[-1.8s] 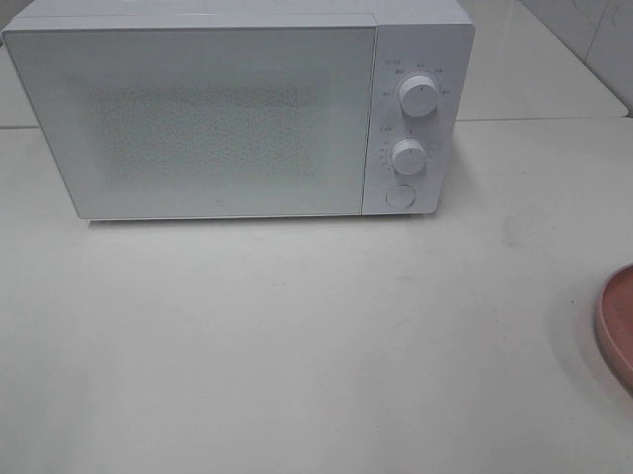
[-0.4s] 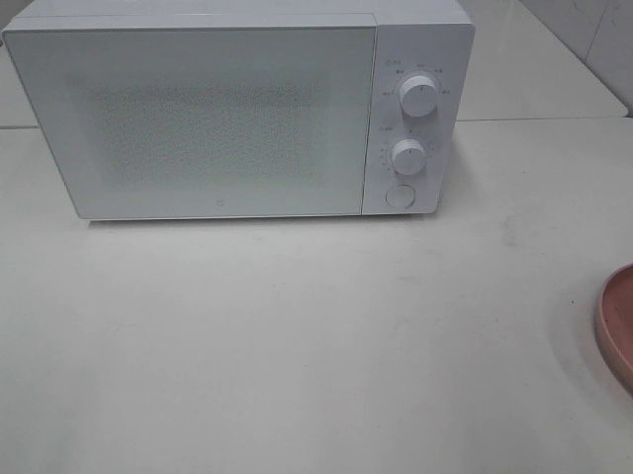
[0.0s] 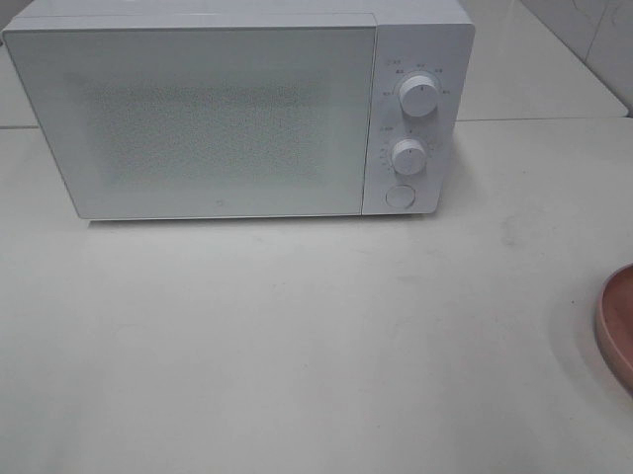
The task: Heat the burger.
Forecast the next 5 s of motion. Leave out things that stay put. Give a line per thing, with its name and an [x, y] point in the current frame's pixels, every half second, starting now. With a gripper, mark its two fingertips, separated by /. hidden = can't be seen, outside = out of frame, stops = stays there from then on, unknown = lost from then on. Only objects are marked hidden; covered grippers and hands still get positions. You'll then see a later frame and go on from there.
black robot gripper: outside [626, 135]/[631, 122] [567, 108]/[573, 95] [530, 102]/[536, 89] [523, 136]/[530, 123] [504, 165]/[513, 152] [476, 183]/[485, 172] [444, 236]/[452, 227] [441, 243]/[449, 233] [459, 239]/[469, 231] [476, 237]/[486, 230]

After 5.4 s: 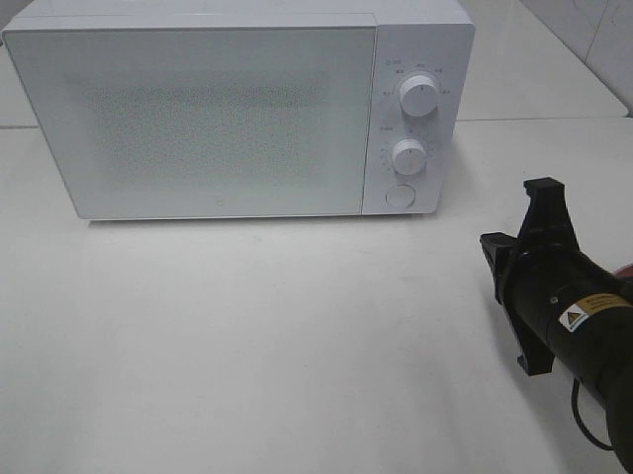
white microwave door: [202, 121] [202, 121] [202, 121] [202, 121] [202, 121] [202, 121] [202, 121] [202, 121] [195, 146] [161, 186] [123, 217]
black robot gripper: [483, 242]/[492, 235] [449, 235]/[458, 228] [415, 233]/[422, 226] [401, 214]/[407, 207] [398, 203]/[404, 195] [394, 200]/[400, 193] [396, 199]/[402, 192] [392, 198]/[398, 191] stops

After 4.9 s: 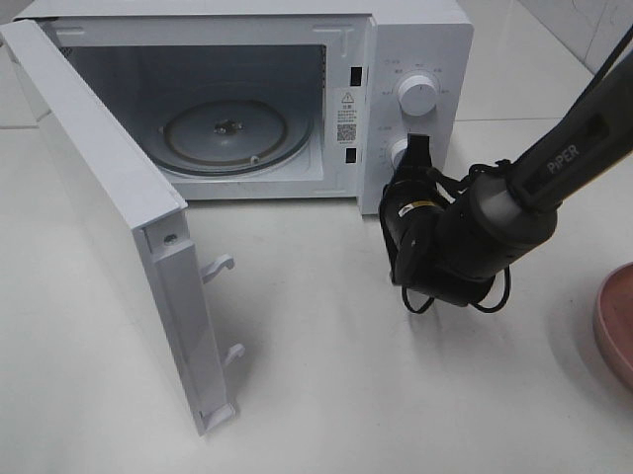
black robot gripper: [390, 196]/[396, 189] [392, 194]/[398, 187] [388, 203]/[393, 196] [383, 213]/[389, 205] [392, 232]/[404, 225] [409, 257]/[432, 254] [476, 315]/[515, 309] [539, 335]/[576, 314] [592, 345]/[622, 308] [611, 356]/[631, 319] [611, 366]/[631, 330]

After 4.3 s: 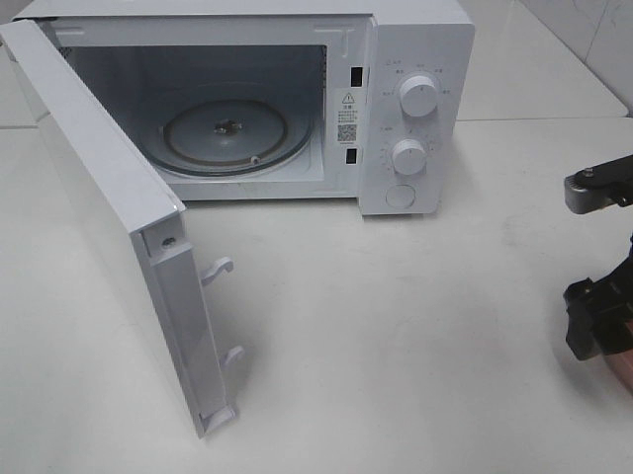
pink plate: [631, 332] [631, 332] [631, 332] [631, 331] [631, 325] [631, 319] [631, 312] hidden [631, 278] [611, 275] [551, 271]
burger: hidden hidden hidden hidden hidden hidden hidden hidden hidden [616, 230] [542, 228]
black robot gripper: [610, 352]/[631, 314] [611, 362]/[631, 325] [612, 372]/[631, 337] [614, 379]/[631, 346] [621, 373]/[631, 348] [629, 367]/[631, 350] [631, 358]/[631, 345] [631, 345]/[631, 332] [631, 336]/[631, 323] [626, 326]/[627, 312] [591, 312]/[592, 297]

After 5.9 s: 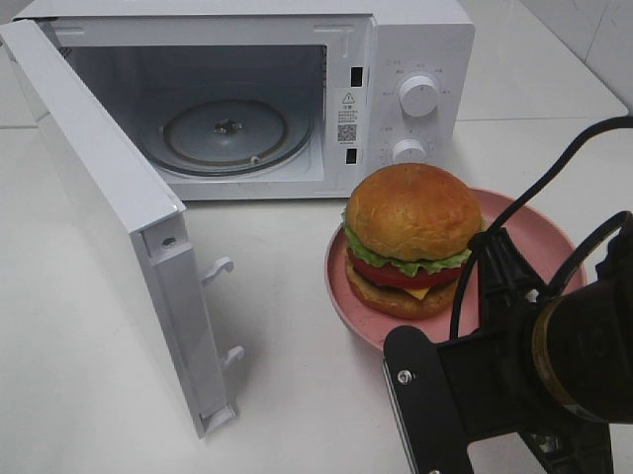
pink plate: [455, 276] [437, 261] [426, 256] [411, 244] [384, 224] [353, 205] [321, 186] [287, 174] [254, 162] [233, 154] [223, 144]
burger: [411, 240] [393, 227] [383, 223] [370, 211] [347, 192] [320, 173] [294, 154] [261, 143] [231, 132] [211, 126] [202, 116]
black robot gripper: [515, 311]/[513, 295] [505, 291]/[503, 275] [504, 278]/[501, 262] [499, 255]/[495, 240] [473, 230]/[469, 214] [439, 209]/[435, 195] [405, 189]/[401, 175] [364, 174]/[361, 161] [326, 160]/[323, 148] [297, 152]/[294, 140] [281, 141]/[278, 129]

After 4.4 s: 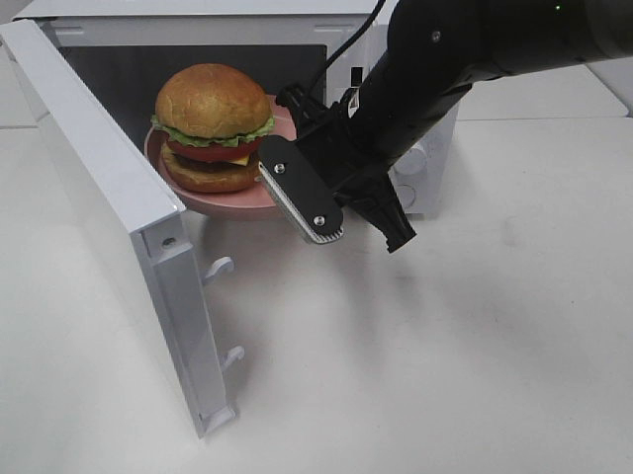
pink plate: [234, 156] [225, 146] [227, 136] [226, 125] stops
burger: [213, 128] [203, 118] [204, 106] stops
black robot gripper: [301, 154]/[298, 142] [284, 143]/[281, 131] [274, 134]/[271, 123] [263, 127]/[260, 116] [256, 126]/[253, 115] [253, 129]/[250, 118] [258, 151]/[246, 109] [270, 182]/[251, 102] [285, 195]/[263, 100] [311, 208]/[288, 101] [358, 231]/[333, 110]

